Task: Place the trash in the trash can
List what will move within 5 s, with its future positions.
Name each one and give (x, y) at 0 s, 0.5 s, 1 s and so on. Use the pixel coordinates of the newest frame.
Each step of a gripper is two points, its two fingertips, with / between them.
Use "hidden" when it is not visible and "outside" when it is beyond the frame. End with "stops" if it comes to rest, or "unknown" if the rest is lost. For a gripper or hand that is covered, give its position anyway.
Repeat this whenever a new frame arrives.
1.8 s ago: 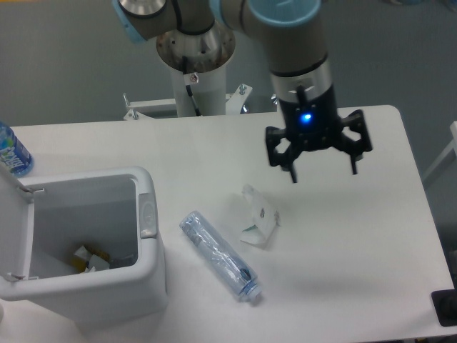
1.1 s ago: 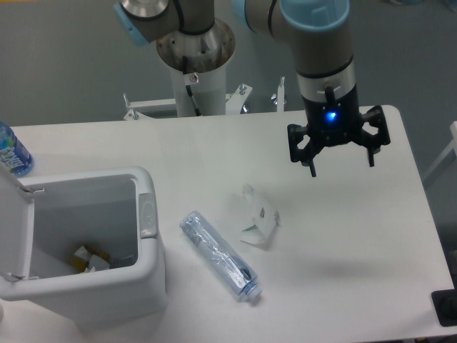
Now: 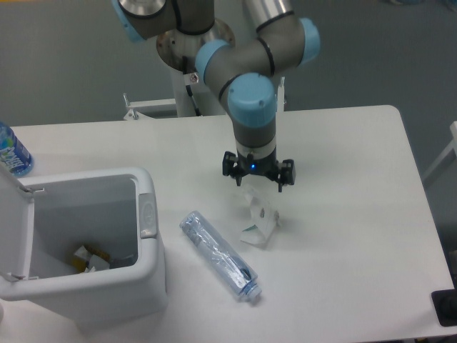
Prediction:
crumpled white plastic wrapper: (260, 217) (266, 226) (276, 232) (295, 234) (245, 231) (123, 219) (110, 247) stops
gripper: (277, 188)/(240, 181) (278, 208)/(244, 205) (272, 213)/(272, 213) (307, 209)/(307, 209) (289, 200)/(289, 200) (118, 175)/(118, 175) (102, 177)/(37, 161) (247, 183)/(194, 187) (322, 218)/(284, 235) (304, 257)/(269, 273) (283, 276)/(248, 291)

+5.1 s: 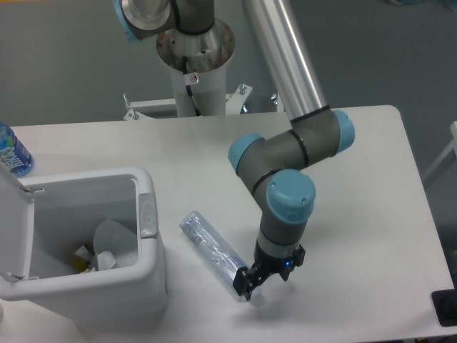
clear plastic bottle: (220, 256) (220, 256) (220, 256) (221, 254) (228, 252) (252, 245) (277, 235) (258, 223) (191, 199) (124, 204) (114, 236)
gripper: (284, 280)/(249, 297) (278, 286)/(245, 305) (266, 292)/(248, 303) (265, 293)/(251, 301) (268, 294)/(256, 300) (291, 289)/(282, 293) (344, 269)/(332, 274) (329, 238)/(315, 242) (240, 208)/(222, 208) (131, 216)/(111, 214) (143, 250)/(72, 243)

